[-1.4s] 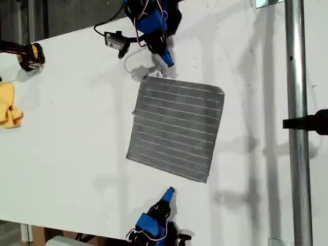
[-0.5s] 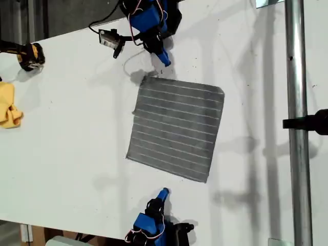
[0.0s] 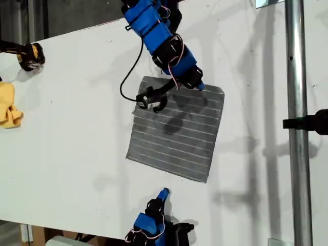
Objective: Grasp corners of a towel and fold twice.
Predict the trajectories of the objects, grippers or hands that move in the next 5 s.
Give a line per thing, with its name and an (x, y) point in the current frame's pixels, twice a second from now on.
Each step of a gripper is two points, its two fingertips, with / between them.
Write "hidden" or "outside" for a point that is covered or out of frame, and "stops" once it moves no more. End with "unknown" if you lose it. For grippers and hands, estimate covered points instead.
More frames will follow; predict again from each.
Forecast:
robot's left gripper: (167, 188)/(167, 188) (167, 188)/(167, 188) (167, 188)/(167, 188) (168, 188)/(168, 188) (168, 188)/(168, 188) (167, 187)/(167, 187) (197, 172)/(196, 172) (199, 168)/(194, 172) (197, 170)/(188, 180) (201, 168)/(194, 177) (202, 167)/(199, 172)
robot's right gripper: (197, 86)/(197, 86) (199, 84)/(205, 90) (201, 83)/(209, 95) (209, 87)/(215, 97) (209, 86)/(209, 86) (206, 88)/(206, 88) stops

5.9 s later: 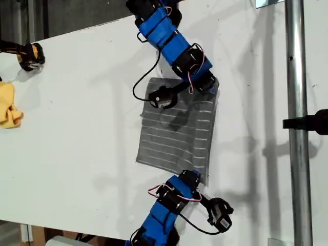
gray striped towel: (178, 127) (179, 127) (165, 124) (154, 121) (158, 122) (161, 125) stops
robot's left gripper: (201, 177)/(201, 178) (198, 176)/(198, 177) (158, 162)/(157, 162) (140, 158)/(140, 159) (155, 159)/(155, 159) (162, 164)/(161, 167) (153, 170)/(150, 178) (150, 186)/(150, 186) (162, 184)/(162, 184) (163, 184)/(163, 185) (165, 186)/(165, 186)
robot's right gripper: (208, 78)/(208, 78) (202, 78)/(202, 78) (161, 77)/(161, 78) (140, 73)/(140, 74) (161, 76)/(161, 76) (173, 77)/(173, 78) (163, 66)/(165, 74) (156, 59)/(156, 62) (158, 59)/(157, 61) (168, 68)/(166, 87) (167, 72)/(166, 91)

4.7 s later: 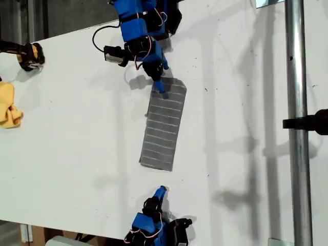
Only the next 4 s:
gray striped towel: (163, 124) (163, 124) (162, 119) (161, 113) (160, 108) (161, 112) stops
robot's left gripper: (163, 185)/(164, 185) (166, 186)/(166, 187) (167, 187)/(167, 187) (167, 187)/(167, 187) (167, 187)/(167, 187) (167, 187)/(168, 188) (167, 187)/(167, 188) (167, 187)/(167, 187) (172, 190)/(172, 190)
robot's right gripper: (166, 68)/(162, 86) (167, 77)/(167, 93) (163, 73)/(163, 73) (156, 64)/(156, 64) (156, 102)/(156, 102) (156, 117)/(155, 125) (137, 111)/(136, 117) (156, 71)/(156, 71) (163, 63)/(162, 66)

